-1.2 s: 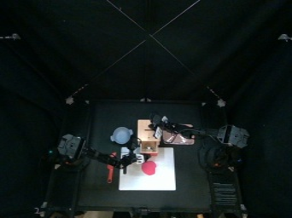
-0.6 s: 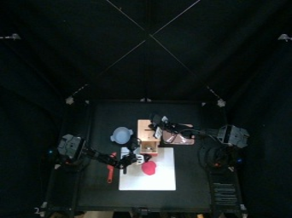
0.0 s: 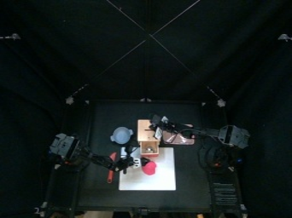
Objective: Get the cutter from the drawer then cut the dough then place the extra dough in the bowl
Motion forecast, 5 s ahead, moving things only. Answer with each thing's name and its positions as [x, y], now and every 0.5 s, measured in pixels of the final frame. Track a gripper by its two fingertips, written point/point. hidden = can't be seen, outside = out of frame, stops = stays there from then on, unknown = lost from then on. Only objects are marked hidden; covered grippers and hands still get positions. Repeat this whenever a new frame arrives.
left gripper: [150, 160]/[150, 162] [143, 157]/[144, 160] [137, 154]/[139, 159] [134, 153]/[136, 158] stops
right gripper: [149, 126]/[149, 127] [149, 135]/[148, 136] [148, 143]/[148, 146] [148, 147]/[147, 150] [148, 147]/[148, 150] [148, 147]/[148, 150] [149, 147]/[149, 151] stops

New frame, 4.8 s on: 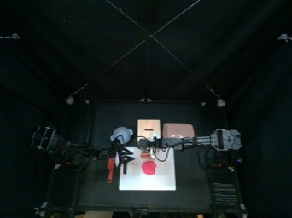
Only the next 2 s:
round metal cutter: [149, 151] [148, 150] [148, 147] [151, 147] [159, 162]
right gripper: [149, 149]/[149, 151] [149, 149]/[149, 150] [149, 146]/[149, 147] [153, 145]/[153, 146] [161, 159]/[161, 160]

